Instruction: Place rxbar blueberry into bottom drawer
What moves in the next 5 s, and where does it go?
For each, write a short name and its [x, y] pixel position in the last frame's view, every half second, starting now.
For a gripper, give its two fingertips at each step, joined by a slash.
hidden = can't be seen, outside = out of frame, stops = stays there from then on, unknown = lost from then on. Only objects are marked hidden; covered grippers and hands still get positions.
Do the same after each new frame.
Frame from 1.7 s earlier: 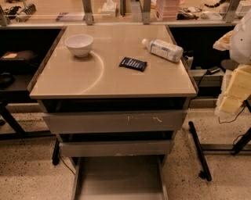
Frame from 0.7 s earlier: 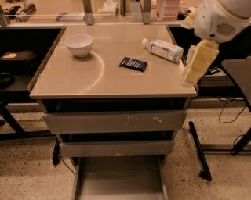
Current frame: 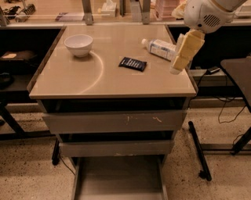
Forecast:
robot gripper with yellow fingers: [174, 72]/[173, 14] [168, 78]/[172, 25] [159, 79]/[169, 38] [151, 78]/[165, 48] [144, 78]/[157, 50] [137, 79]/[149, 51] [134, 79]/[145, 51] [133, 79]/[143, 52] [134, 79]/[143, 53] [132, 79]/[141, 55] [131, 76]/[139, 58]

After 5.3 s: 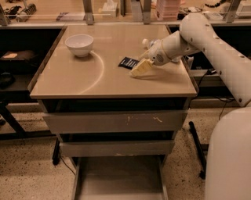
dark blue rxbar blueberry bar: [132, 64] [130, 67] [129, 68] [130, 69] [136, 75] [146, 88] [163, 112] [169, 130] [168, 140] [159, 148] [146, 165]
robot gripper with yellow fingers: [132, 75]/[139, 59] [132, 73]/[137, 61] [132, 72]/[136, 61] [133, 74]/[137, 62] [139, 82]/[144, 69] [150, 97]/[154, 82] [166, 122]/[170, 107] [171, 140]/[176, 125] [169, 148]/[174, 135] [161, 157]/[165, 143] [148, 172]/[151, 159]

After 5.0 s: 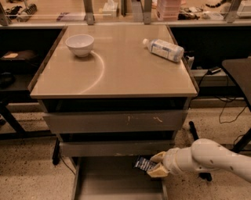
dark blue rxbar blueberry bar: [146, 165] [141, 174] [139, 175] [147, 172] [149, 170] [145, 173] [140, 180] [136, 182] stops
robot gripper with yellow fingers: [148, 172]/[151, 159] [142, 181]/[146, 169] [140, 181]/[144, 170] [148, 179]/[152, 168] [150, 177]/[155, 167] [145, 180]/[151, 170] [139, 187]/[145, 177] [135, 188]/[141, 179] [135, 188]/[141, 179] [136, 188]/[142, 178] [136, 186]/[142, 177]

